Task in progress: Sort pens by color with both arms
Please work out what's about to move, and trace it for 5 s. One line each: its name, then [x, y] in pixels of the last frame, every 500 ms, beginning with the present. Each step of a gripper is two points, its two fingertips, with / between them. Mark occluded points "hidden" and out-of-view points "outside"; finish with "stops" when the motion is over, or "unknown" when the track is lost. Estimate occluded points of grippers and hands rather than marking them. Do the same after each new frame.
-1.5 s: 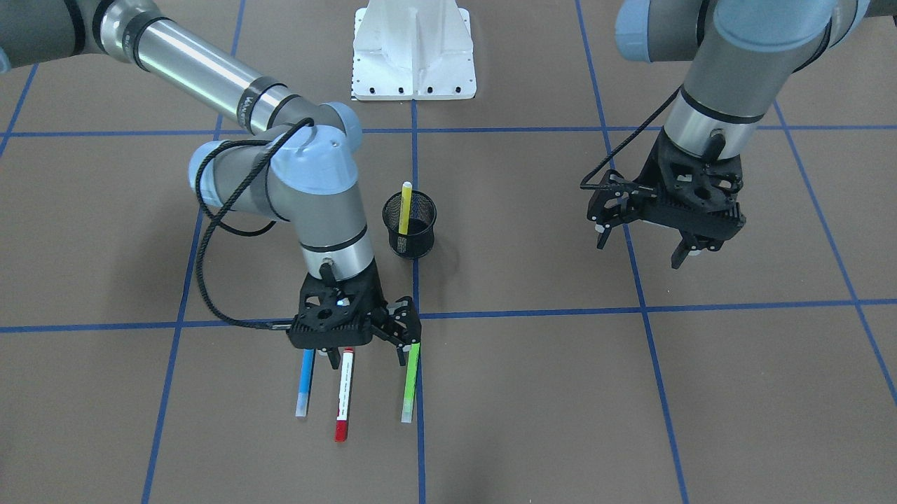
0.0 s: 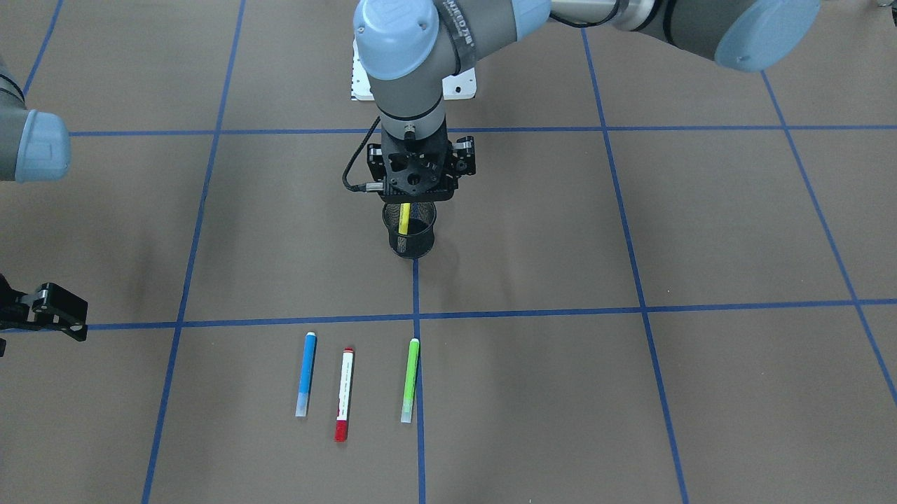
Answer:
yellow pen: [404, 218] [404, 218] [404, 218] [404, 218] [404, 218] [405, 219] [409, 220] [402, 211] [393, 202] [402, 239] [422, 305]
robot's left gripper: [457, 185]/[404, 188] [427, 185]/[392, 186] [420, 196]/[392, 196] [419, 194]/[392, 194] [417, 192]/[394, 192] [419, 193]/[396, 193] [415, 192]/[400, 193] [409, 190]/[399, 189] [398, 176]/[387, 175] [409, 173]/[398, 171] [435, 227]/[423, 226]

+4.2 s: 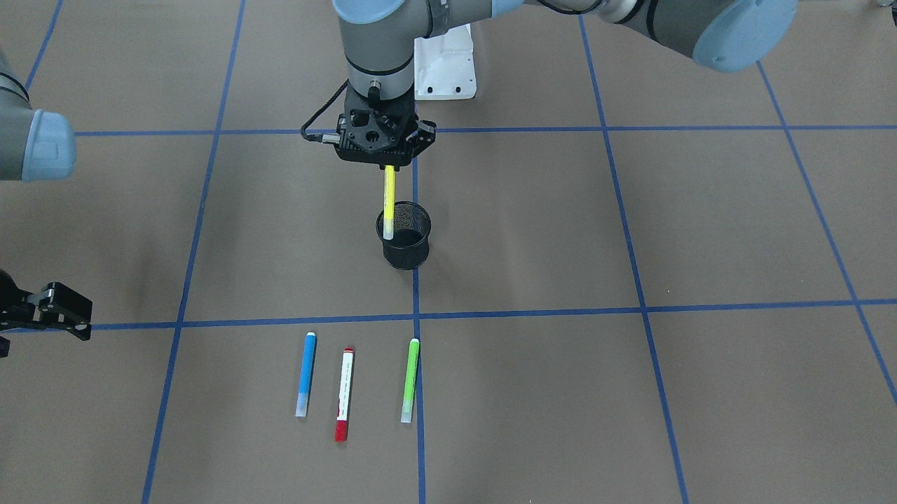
yellow pen: [390, 199] [410, 265] [431, 332] [447, 388] [447, 402] stops
robot's left gripper: [397, 169]/[386, 168] [418, 188]/[406, 187] [448, 262]/[436, 261] [457, 360]/[445, 360] [462, 383]/[452, 383] [453, 370]/[442, 369] [464, 368]/[431, 364] [476, 360]/[421, 353] [535, 331]/[476, 322] [702, 320]/[636, 301] outside/[837, 281]
robot's right gripper: [86, 334]/[10, 350] [84, 334]/[10, 349] [78, 332]/[4, 347] [70, 331]/outside [68, 331]/outside [66, 332]/outside [66, 332]/outside [51, 333]/outside outside outside outside

